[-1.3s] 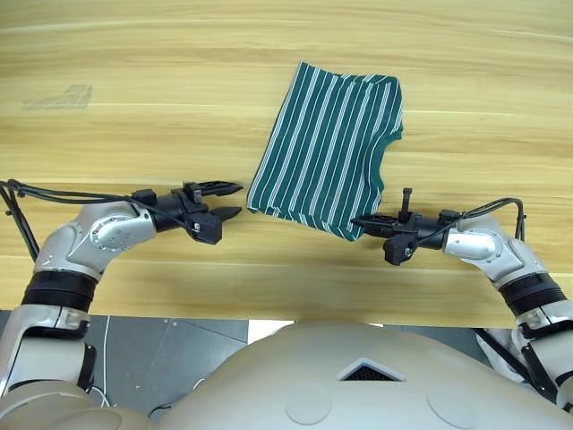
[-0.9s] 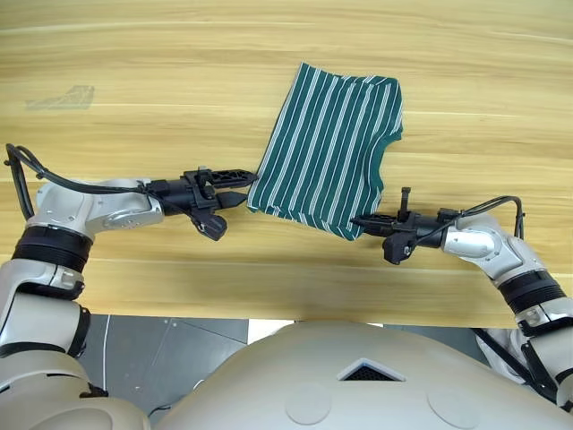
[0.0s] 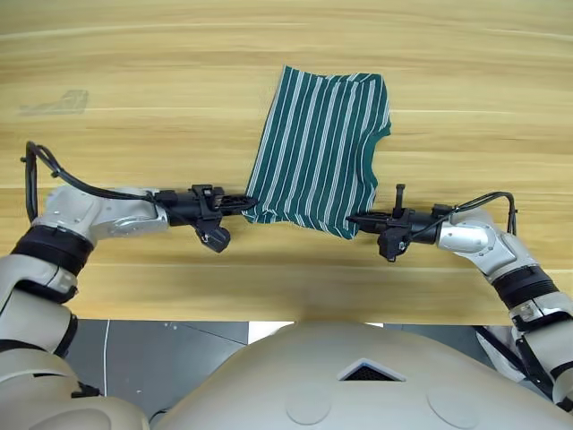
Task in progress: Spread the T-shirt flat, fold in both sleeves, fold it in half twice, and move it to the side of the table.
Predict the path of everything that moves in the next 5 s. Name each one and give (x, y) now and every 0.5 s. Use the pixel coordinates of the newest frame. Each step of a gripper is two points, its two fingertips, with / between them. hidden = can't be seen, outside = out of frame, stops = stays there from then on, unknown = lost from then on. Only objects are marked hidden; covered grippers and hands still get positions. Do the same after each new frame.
green striped T-shirt: (320, 151) (315, 167) (311, 182) (307, 184) (303, 172) (338, 165) (430, 152) (522, 140) (546, 140) (553, 143) (560, 147)
left gripper: (258, 201)/(254, 205) (247, 193)/(244, 197) (236, 185)/(234, 189) (234, 165)/(233, 170) (226, 125)/(238, 136) (194, 95)/(223, 111) (170, 79)/(204, 92) (146, 63)/(185, 73) (156, 54)/(197, 63) (175, 46)/(217, 55) (193, 39)/(236, 47)
right gripper: (350, 223)/(346, 218) (363, 203)/(361, 198) (376, 184)/(375, 178) (375, 157)/(377, 149) (363, 121)/(371, 111) (395, 104)/(408, 93) (471, 105)/(480, 99) (546, 106)/(553, 105) (532, 90)/(543, 90) (496, 70)/(512, 71) (459, 50)/(482, 51)

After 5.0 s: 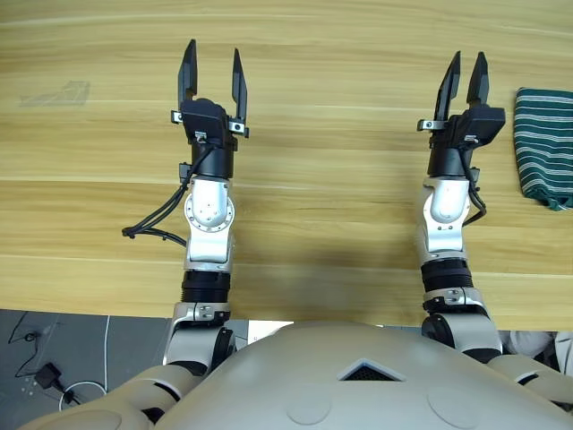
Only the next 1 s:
left gripper: (193, 39)/(236, 47) (186, 44)/(228, 51) (182, 47)/(223, 53)
right gripper: (459, 50)/(482, 51) (450, 57)/(472, 58) (436, 60)/(471, 59)

